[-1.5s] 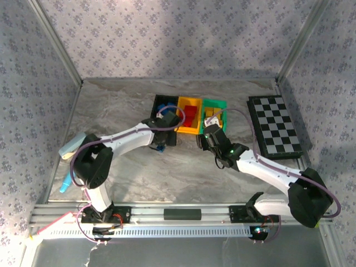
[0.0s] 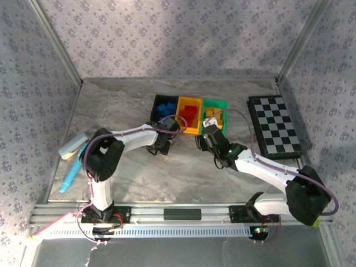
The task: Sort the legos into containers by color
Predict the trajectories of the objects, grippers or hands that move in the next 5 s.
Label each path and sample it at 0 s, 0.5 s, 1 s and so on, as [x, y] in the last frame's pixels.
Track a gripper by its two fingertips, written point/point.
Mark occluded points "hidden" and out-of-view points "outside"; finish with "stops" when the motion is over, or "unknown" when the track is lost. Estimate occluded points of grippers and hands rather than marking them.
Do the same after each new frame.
robot's left gripper: [154, 148]/[163, 150] [157, 147]/[163, 149] [156, 120]/[163, 121] [153, 118]/[166, 120] [138, 127]/[152, 127] [100, 139]/[120, 130] [84, 149]/[102, 137] [85, 145]/[104, 136] [95, 133]/[115, 129] [100, 130]/[119, 128] [100, 130]/[119, 128]
robot's right gripper: [199, 137]/[210, 134] [199, 137]/[210, 135] [198, 137]/[209, 135] [197, 138]/[208, 135] [198, 136]/[210, 134] [221, 130]/[237, 131] [247, 129]/[268, 137] [245, 130]/[265, 134] [238, 130]/[258, 131] [233, 131]/[252, 129] [235, 129]/[253, 128]

